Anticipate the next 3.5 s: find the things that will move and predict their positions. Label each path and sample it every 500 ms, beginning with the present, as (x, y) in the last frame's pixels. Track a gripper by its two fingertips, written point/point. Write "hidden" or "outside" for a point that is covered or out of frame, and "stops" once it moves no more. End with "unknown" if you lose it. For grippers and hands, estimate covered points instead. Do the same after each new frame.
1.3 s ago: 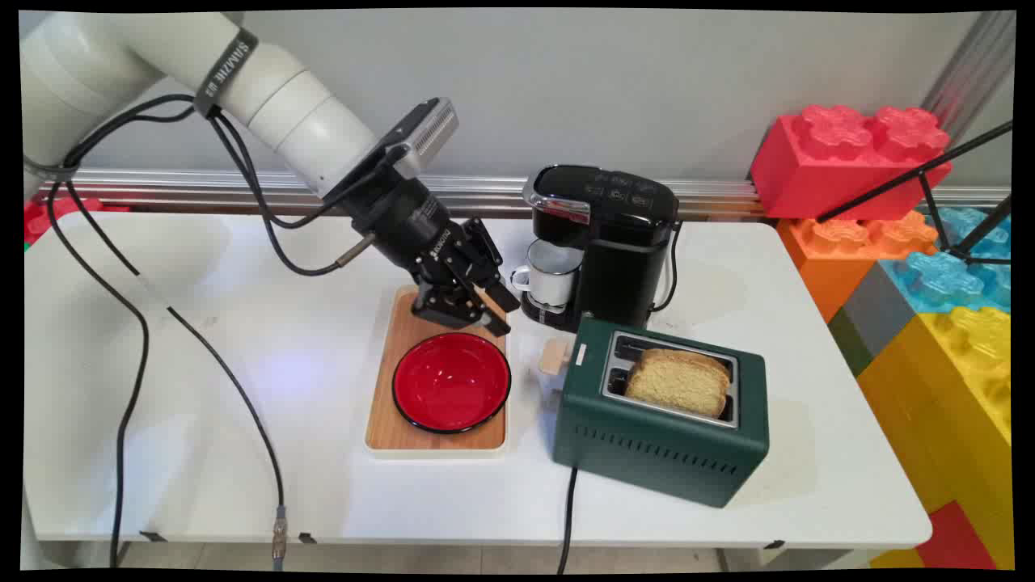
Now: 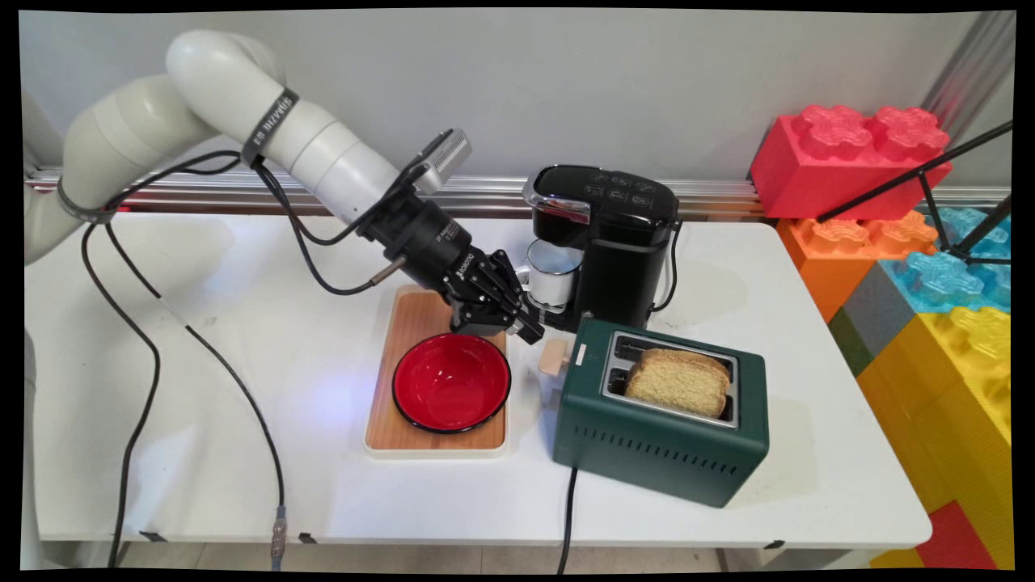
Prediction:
beige toaster lever: (555, 357) (555, 357) (555, 357) (554, 362) (552, 371) (550, 376) stops
slice of bread: (678, 383) (678, 383) (678, 383) (676, 387) (675, 394) (673, 398) stops
black robot gripper: (532, 339)/(539, 333) (540, 342)/(547, 334) (548, 350)/(555, 341) (556, 357)/(564, 349) (558, 364)/(566, 356) (555, 369)/(565, 361) (552, 373)/(561, 365) (549, 377)/(558, 369)

